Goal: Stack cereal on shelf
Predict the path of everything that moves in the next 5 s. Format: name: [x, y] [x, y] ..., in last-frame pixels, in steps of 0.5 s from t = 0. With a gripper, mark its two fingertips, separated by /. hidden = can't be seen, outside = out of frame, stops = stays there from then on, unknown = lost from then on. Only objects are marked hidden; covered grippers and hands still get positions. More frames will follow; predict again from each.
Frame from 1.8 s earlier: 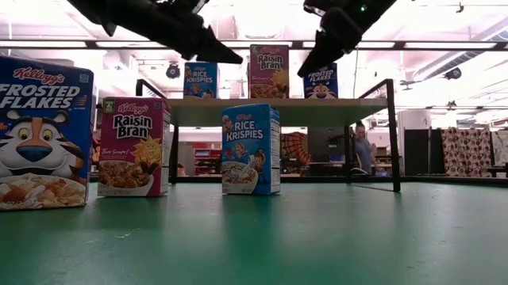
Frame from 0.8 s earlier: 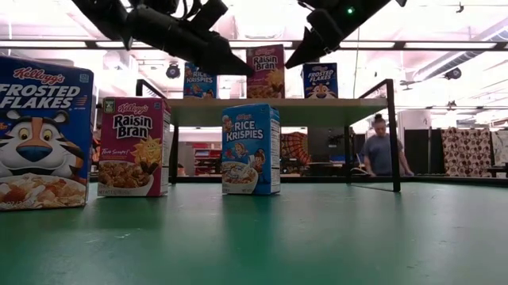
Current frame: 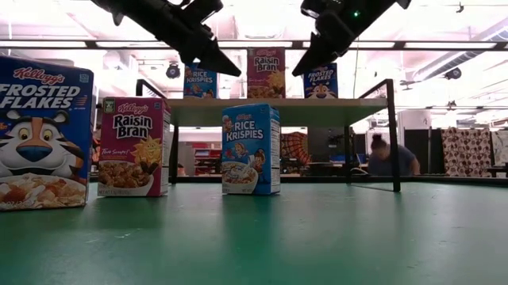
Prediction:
robot's left gripper: [238, 71]/[238, 71] [234, 62]/[234, 62] [221, 37]/[221, 37] [203, 19]/[203, 19] [199, 16]/[199, 16] [199, 16]/[199, 16] [199, 16]/[199, 16] [199, 16]/[199, 16] [200, 14]/[200, 14] [203, 3]/[203, 3] outside
robot's right gripper: [291, 74]/[291, 74] [289, 64]/[289, 64] [312, 50]/[312, 50] [368, 25]/[368, 25] outside outside outside outside outside outside outside

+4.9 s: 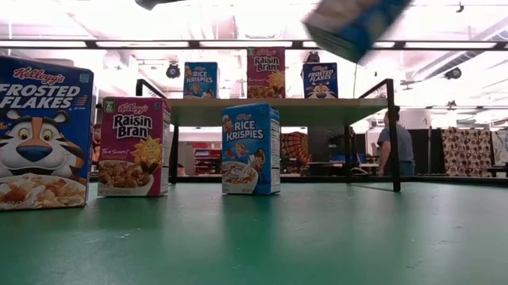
blue Rice Krispies box: [361, 11] [318, 14] [274, 16] [231, 19] [224, 38] [217, 58] [227, 63] [231, 65] stops
robot's right gripper: outside outside [266, 1]/[269, 8] outside/[249, 4] [232, 15]/[235, 19] [224, 31]/[229, 35] [220, 29]/[227, 35] [232, 2]/[237, 9] outside [272, 0]/[272, 9] [293, 10]/[290, 18]

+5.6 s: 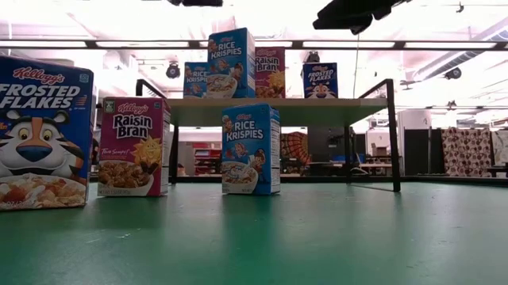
blue Rice Krispies box: [231, 65] [231, 65] [231, 65] [231, 65] [231, 65] [228, 63] [214, 58] [200, 62] [196, 70] [198, 73] [199, 75]
robot's left gripper: [220, 2]/outside [236, 24]/[227, 15] [235, 35]/[225, 25] [238, 49]/[229, 40] [236, 49]/[229, 42] [234, 48]/[228, 42] [221, 39]/[214, 32] [204, 41]/[199, 36] [200, 56]/[198, 51] [202, 58]/[200, 53] [201, 61]/[200, 57]

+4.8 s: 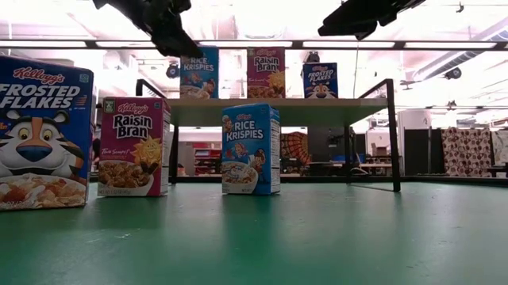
robot's left gripper: [202, 60]/[201, 56] [200, 61]/[200, 57] [200, 46]/[199, 41] [210, 46]/[211, 45] [213, 52]/[213, 52] [213, 53]/[213, 52] [208, 22]/[208, 21] outside outside stops
robot's right gripper: [322, 24]/[318, 32] [322, 24]/[318, 32] [322, 24]/[318, 32] [322, 24]/[318, 32] [323, 25]/[318, 32] [323, 25]/[318, 32] [326, 15]/[321, 27] [321, 23]/[317, 39] [301, 100]/[303, 106] [312, 140]/[318, 139] [287, 149]/[298, 148]

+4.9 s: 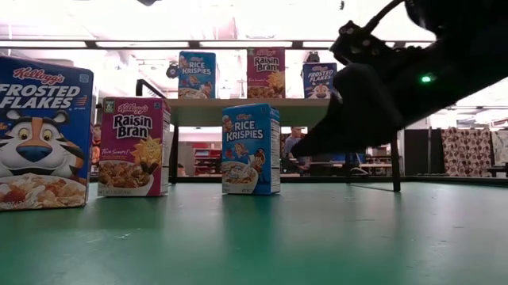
blue Rice Krispies box: [251, 150] [251, 150] [251, 150] [249, 149] [242, 147] [235, 140] [235, 139] [236, 139] [235, 139] [235, 139] [231, 141]
robot's right gripper: [292, 152]/[301, 151] [271, 140]/[290, 139] [262, 140]/[283, 138] [248, 136]/[270, 132] [250, 133]/[266, 132] [247, 111]/[257, 112] [262, 120]/[264, 121] [265, 119]/[269, 122] [275, 31]/[278, 45] [239, 46]/[239, 47] [219, 78]/[220, 78]

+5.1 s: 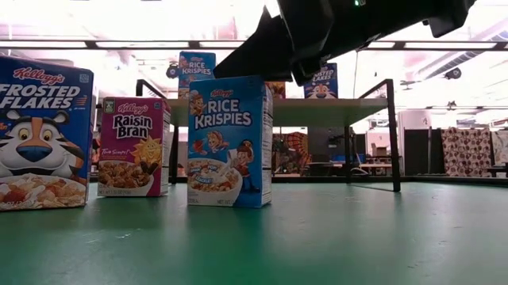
robot's right gripper: [219, 83]/[219, 84] [212, 71]/[212, 72] [204, 60]/[205, 60] [220, 59]/[220, 59] [231, 54]/[231, 54] [223, 51]/[223, 51] [221, 42]/[221, 42] [224, 43]/[226, 45] [225, 33]/[235, 59] [213, 32]/[226, 58] [222, 32]/[236, 57]

